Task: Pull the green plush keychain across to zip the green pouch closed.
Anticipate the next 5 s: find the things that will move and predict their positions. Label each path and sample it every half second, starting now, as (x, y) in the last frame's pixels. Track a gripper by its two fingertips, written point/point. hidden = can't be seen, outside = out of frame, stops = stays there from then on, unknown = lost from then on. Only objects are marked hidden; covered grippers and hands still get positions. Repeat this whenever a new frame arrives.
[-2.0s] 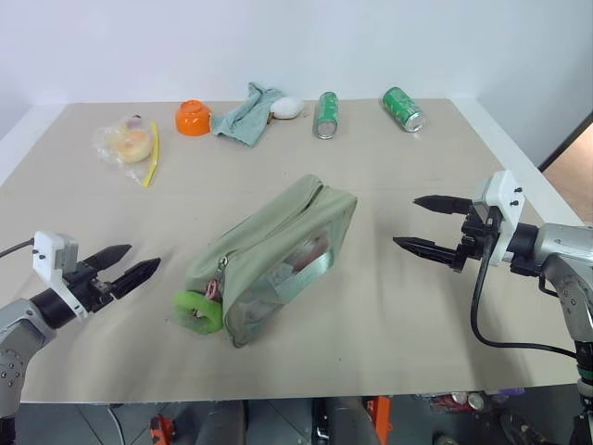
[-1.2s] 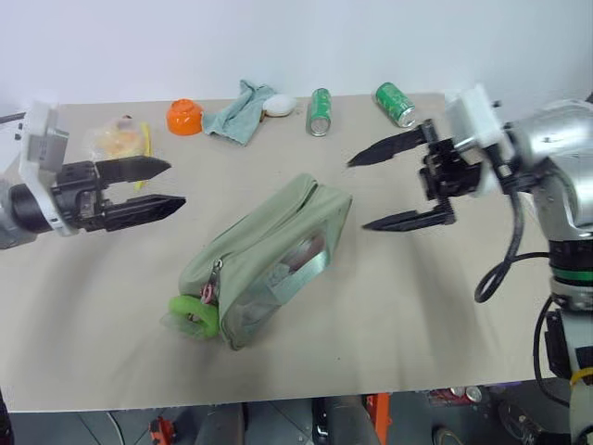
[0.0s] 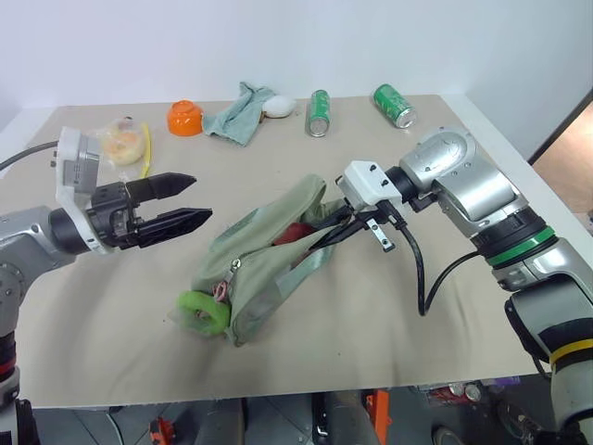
green zippered pouch: (268, 255) (285, 227) (297, 207) (282, 203) (270, 205) stops
green plush keychain: (203, 312) (214, 252) (221, 216) (202, 196) (191, 200) stops
left gripper: (197, 179)/(213, 212) (191, 172)/(208, 201) (170, 162)/(186, 184) (168, 170)/(185, 199) (167, 171)/(184, 198) (162, 176)/(178, 198) (179, 168)/(194, 193) (176, 174)/(195, 194) (155, 202)/(177, 208) (156, 208)/(177, 209) (183, 202)/(197, 204)
right gripper: (312, 229)/(309, 249) (330, 193)/(321, 208) (341, 168)/(329, 186) (311, 171)/(301, 190) (287, 171)/(284, 196) (345, 163)/(343, 186) (345, 183)/(342, 204) (339, 190)/(330, 201) (338, 192)/(330, 202) (339, 194)/(331, 204) (341, 197)/(334, 207)

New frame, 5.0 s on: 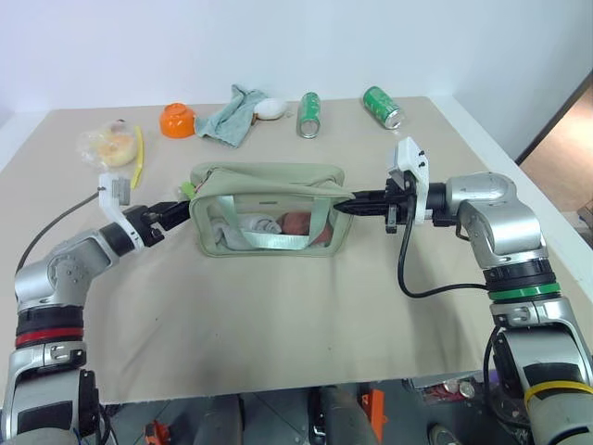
green plush keychain: (192, 199) (193, 197) (184, 186) (230, 122) (248, 170) (252, 172) (251, 171) stops
left gripper: (183, 202)/(197, 204) (190, 201)/(197, 205) (182, 186)/(186, 191) (228, 111)/(231, 121) (245, 138)/(259, 155) (231, 119)/(253, 156) (211, 120)/(235, 151) (193, 168)/(212, 192) (188, 199)/(203, 217) (194, 200)/(202, 206) (196, 200)/(202, 204)
right gripper: (341, 197)/(334, 207) (342, 197)/(335, 207) (341, 196)/(334, 206) (339, 195)/(332, 205) (339, 195)/(332, 204) (338, 194)/(330, 203) (337, 194)/(329, 204) (336, 196)/(328, 205) (335, 197)/(327, 206) (335, 197)/(327, 207) (335, 177)/(326, 196)

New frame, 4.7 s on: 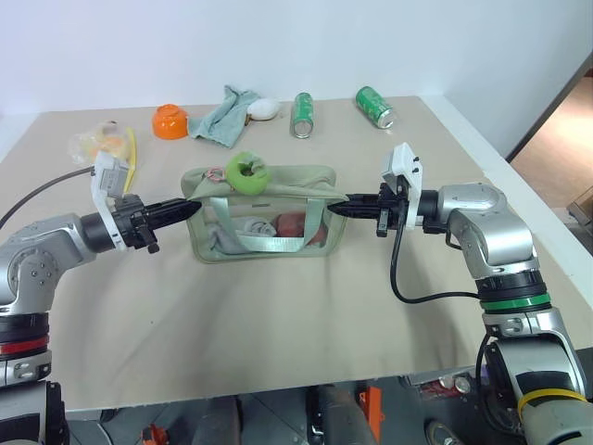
green plush keychain: (247, 173) (246, 172) (245, 172) (247, 169) (246, 166) (244, 164) (242, 163) (242, 163) (243, 162) (247, 160) (259, 155)
right gripper: (335, 197)/(327, 207) (334, 164)/(325, 189) (333, 130)/(323, 171) (260, 156)/(262, 202) (244, 160)/(249, 202) (236, 147)/(239, 190) (228, 107)/(224, 149) (221, 116)/(215, 156) (219, 136)/(214, 173) (226, 144)/(222, 166) (242, 147)/(240, 155)

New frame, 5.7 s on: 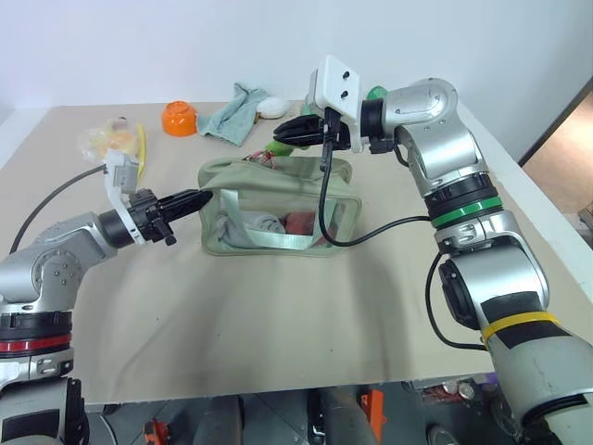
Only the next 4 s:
green plush keychain: (283, 144) (259, 114) (271, 117) (282, 118) (269, 110) (298, 116) (361, 138) (382, 199) (345, 234)
right gripper: (273, 131)/(273, 138) (247, 95)/(247, 102) (261, 96)/(261, 103) (274, 97)/(273, 104) (257, 90)/(256, 99) (291, 98)/(289, 107) (356, 126)/(355, 133) (378, 191)/(376, 197) (342, 232)/(340, 238)

